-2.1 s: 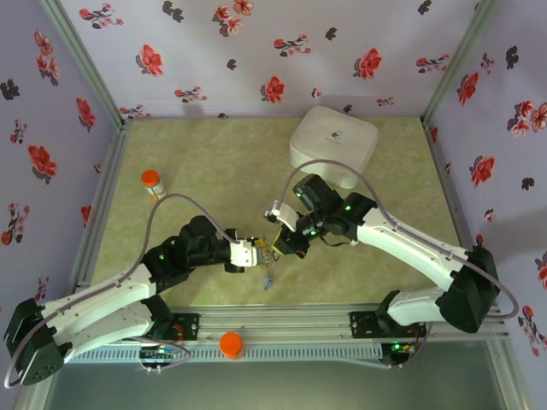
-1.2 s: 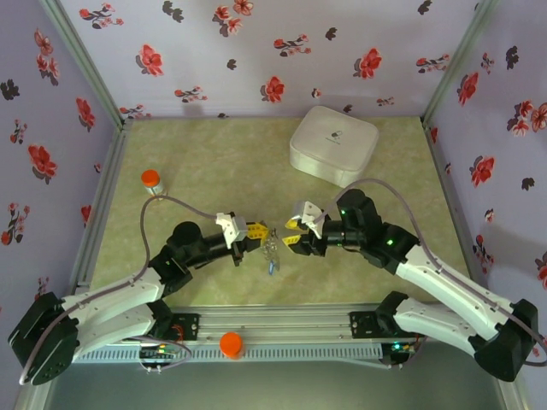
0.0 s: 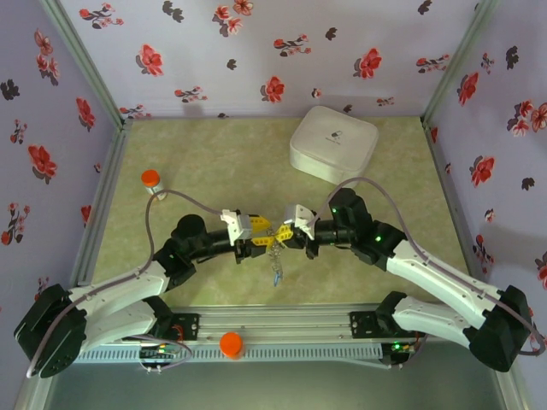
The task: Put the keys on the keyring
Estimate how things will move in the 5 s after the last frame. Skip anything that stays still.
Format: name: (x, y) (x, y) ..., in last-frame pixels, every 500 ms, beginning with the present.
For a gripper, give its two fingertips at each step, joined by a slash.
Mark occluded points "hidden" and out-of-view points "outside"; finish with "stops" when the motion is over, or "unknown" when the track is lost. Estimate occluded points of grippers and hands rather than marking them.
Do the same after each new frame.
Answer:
robot's left gripper: (272, 226)/(275, 238) (272, 226)/(274, 234) (276, 233)/(276, 234) (277, 235)/(277, 235) (277, 231)/(277, 231) (277, 232)/(277, 232) (277, 231)/(277, 231) (278, 231)/(278, 231) (277, 231)/(278, 235) (274, 232)/(276, 239) (275, 237)/(275, 237)
robot's right gripper: (277, 236)/(277, 236) (279, 233)/(279, 233) (279, 233)/(279, 233) (289, 234)/(291, 225) (285, 235)/(287, 228) (284, 233)/(284, 233) (284, 239)/(286, 232) (282, 233)/(283, 226) (280, 232)/(280, 232) (277, 236)/(277, 235) (279, 240)/(279, 233)

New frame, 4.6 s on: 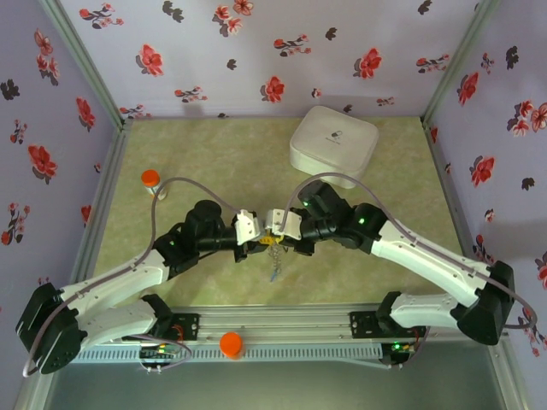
robot's right gripper: (278, 237)/(278, 237) (282, 238)/(283, 231) (281, 234)/(281, 234) (281, 237)/(281, 236) (287, 236)/(288, 231) (284, 241)/(285, 234) (284, 238)/(284, 238) (283, 236)/(283, 236) (281, 236)/(281, 236) (287, 235)/(288, 229) (289, 234)/(289, 234)

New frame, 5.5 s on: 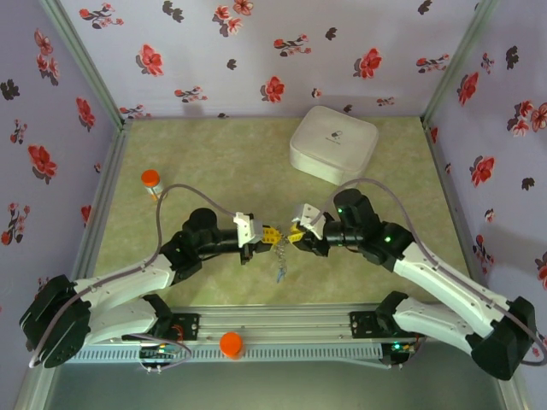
large metal keyring with blue tag: (280, 252) (279, 254) (280, 254) (282, 254) (283, 248) (283, 244) (278, 248) (278, 240) (281, 240) (285, 244) (252, 241)
key with black tag: (285, 241) (288, 245) (287, 245) (286, 245) (286, 242) (286, 239) (286, 237) (287, 237) (288, 237) (289, 237) (261, 230)
robot's left gripper: (281, 237)/(281, 237) (283, 238)/(283, 238) (278, 228)/(280, 238) (281, 236)/(281, 236) (281, 236)/(281, 236) (282, 231)/(282, 231) (283, 228)/(283, 228) (283, 226)/(283, 226) (282, 228)/(282, 228) (279, 227)/(279, 227) (259, 204)/(276, 236)
robot's right gripper: (290, 237)/(291, 231) (285, 235)/(285, 235) (283, 232)/(283, 232) (283, 235)/(283, 235) (291, 239)/(293, 230) (288, 239)/(290, 230) (283, 239)/(287, 228) (284, 237)/(287, 227) (286, 231)/(286, 231) (291, 228)/(291, 228) (285, 223)/(286, 223)

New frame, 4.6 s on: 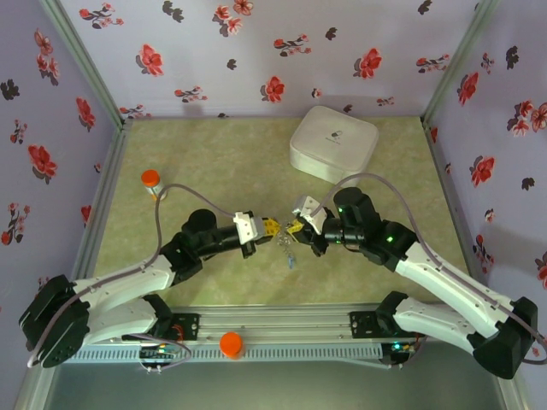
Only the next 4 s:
large metal keyring with blue tag: (285, 243) (246, 241) (226, 239) (241, 239) (256, 248) stops
key with black tag: (289, 237) (257, 229) (243, 230) (267, 244) (299, 251) stops
robot's left gripper: (280, 227)/(280, 227) (247, 197)/(268, 228) (167, 180)/(207, 188) (183, 186)/(219, 190) (163, 184)/(197, 181) (133, 199)/(166, 189) (143, 206)/(174, 200) (149, 198)/(180, 195) (157, 196)/(188, 197)
robot's right gripper: (291, 228)/(291, 228) (280, 222)/(280, 222) (237, 218)/(237, 218) (284, 238)/(284, 238) (305, 237)/(311, 225) (373, 194)/(394, 196) (370, 196)/(390, 198) (373, 187)/(394, 191) (369, 187)/(397, 193)

